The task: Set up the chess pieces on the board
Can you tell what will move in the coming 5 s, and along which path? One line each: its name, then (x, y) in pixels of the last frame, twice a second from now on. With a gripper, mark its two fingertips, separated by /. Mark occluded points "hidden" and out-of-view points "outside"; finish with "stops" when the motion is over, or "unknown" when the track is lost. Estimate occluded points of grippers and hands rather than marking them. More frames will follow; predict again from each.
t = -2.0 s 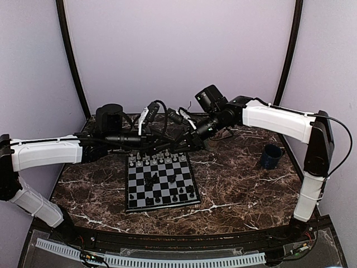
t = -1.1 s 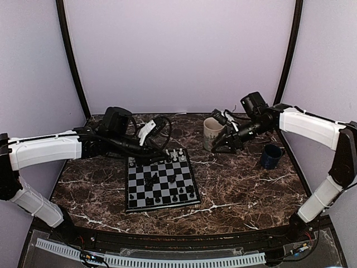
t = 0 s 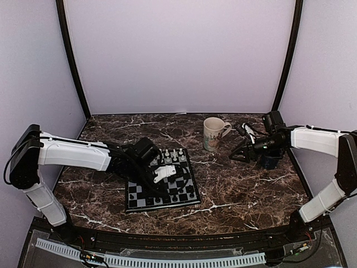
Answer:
black pawn: (173, 179) (173, 179) (173, 179) (173, 179) (173, 179) (173, 179) (172, 179) (169, 180) (167, 183) stops
robot's left gripper: (167, 193)/(168, 197) (167, 195)/(168, 200) (166, 192)/(168, 201) (171, 166)/(176, 175) (168, 173)/(176, 180) (168, 177)/(174, 181) (170, 178)/(173, 179) (168, 180)/(170, 181) (164, 182)/(165, 184) stops
robot's right gripper: (230, 157)/(232, 152) (230, 157)/(232, 153) (229, 157)/(232, 153) (229, 157)/(231, 152) (229, 157)/(231, 152) (229, 157)/(231, 152) (229, 156)/(231, 151) (219, 147)/(221, 144) (195, 156)/(197, 155) (180, 163)/(182, 163) (172, 173)/(175, 172)

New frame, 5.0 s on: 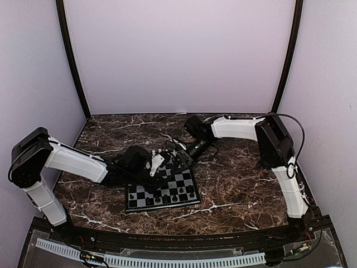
black pawn: (167, 182) (167, 181) (167, 181) (172, 171) (174, 164) (176, 160) (178, 158) (180, 155) (173, 167) (172, 183) (173, 190)
robot's left gripper: (164, 181)/(166, 183) (165, 180)/(167, 182) (165, 179)/(167, 182) (163, 178)/(168, 182) (165, 173)/(171, 176) (170, 171)/(174, 173) (173, 171)/(174, 172) (162, 167)/(163, 167) (141, 152)/(142, 152) (138, 152)/(140, 152) (138, 153)/(139, 153)
robot's right gripper: (172, 173)/(175, 172) (171, 175)/(173, 175) (172, 173)/(172, 173) (177, 161)/(178, 161) (177, 161)/(177, 161) (177, 161)/(177, 161) (177, 161)/(177, 162) (180, 156)/(180, 156) (173, 166)/(174, 165) (170, 183)/(170, 182) (172, 188)/(172, 187)

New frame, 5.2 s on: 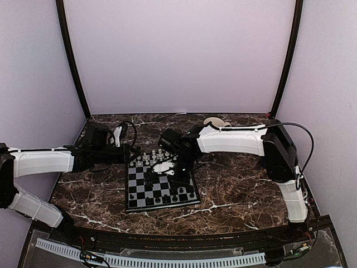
black chess piece: hidden hidden hidden hidden hidden hidden hidden (166, 162) (169, 148) stops
robot's left gripper: (138, 153)/(140, 153) (139, 154)/(141, 154) (144, 157)/(145, 157) (159, 167)/(159, 166) (161, 167)/(161, 166) (163, 170)/(163, 170) (161, 173)/(163, 170) (152, 150)/(155, 150) (154, 142)/(160, 139) (160, 145)/(164, 143) (164, 144)/(167, 141)
robot's right gripper: (173, 189)/(173, 188) (173, 191)/(173, 188) (173, 184)/(173, 179) (178, 161)/(178, 153) (170, 168)/(167, 158) (167, 171)/(164, 162) (167, 170)/(165, 165) (168, 164)/(168, 160) (168, 151)/(169, 147) stops

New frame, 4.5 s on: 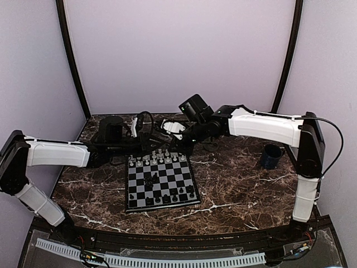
black chess piece: (169, 147) (169, 147) (168, 146) (166, 148) (160, 156) (152, 179) (143, 195) (141, 199) stops
robot's left gripper: (160, 145)/(164, 142) (164, 144)/(168, 141) (166, 143)/(169, 140) (169, 145)/(170, 145) (157, 155)/(158, 155) (147, 178)/(148, 179) (141, 189)/(142, 191) (139, 195)/(141, 196) (142, 199)/(143, 200) (138, 198)/(143, 203) (143, 171)/(150, 175)
robot's right gripper: (169, 151)/(170, 147) (170, 151)/(171, 147) (169, 151)/(170, 147) (169, 153)/(171, 146) (202, 148)/(205, 142) (209, 151)/(210, 147) stops

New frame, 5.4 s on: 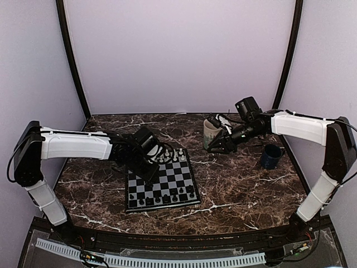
black pawn: (155, 179) (155, 179) (155, 179) (155, 179) (155, 179) (162, 180) (165, 184) (166, 191) stops
robot's left gripper: (152, 175)/(157, 178) (154, 174)/(160, 177) (153, 174)/(159, 177) (152, 175)/(155, 177) (154, 177)/(156, 178) (160, 179)/(162, 180) (167, 181)/(168, 182) (166, 188)/(167, 189) (166, 189)/(168, 192) (163, 177)/(168, 182) (152, 169)/(158, 172)

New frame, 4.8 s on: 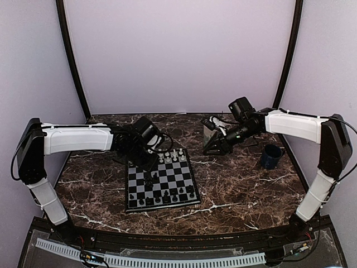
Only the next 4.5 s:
black pawn: (156, 176) (156, 176) (156, 176) (156, 176) (156, 176) (166, 172) (174, 168) stops
robot's left gripper: (151, 166)/(157, 169) (153, 172)/(159, 174) (152, 174)/(157, 176) (151, 175)/(157, 177) (153, 176)/(156, 178) (162, 174)/(164, 175) (175, 167)/(177, 169) (176, 166)/(178, 168) (174, 165)/(177, 167) (171, 163)/(178, 168)
robot's right gripper: (204, 154)/(205, 149) (203, 154)/(205, 150) (203, 154)/(205, 150) (203, 156)/(204, 152) (202, 155)/(203, 151) (192, 149)/(195, 147) (178, 160)/(180, 160) (175, 161)/(176, 163) (176, 163)/(177, 164) (177, 164)/(177, 164)

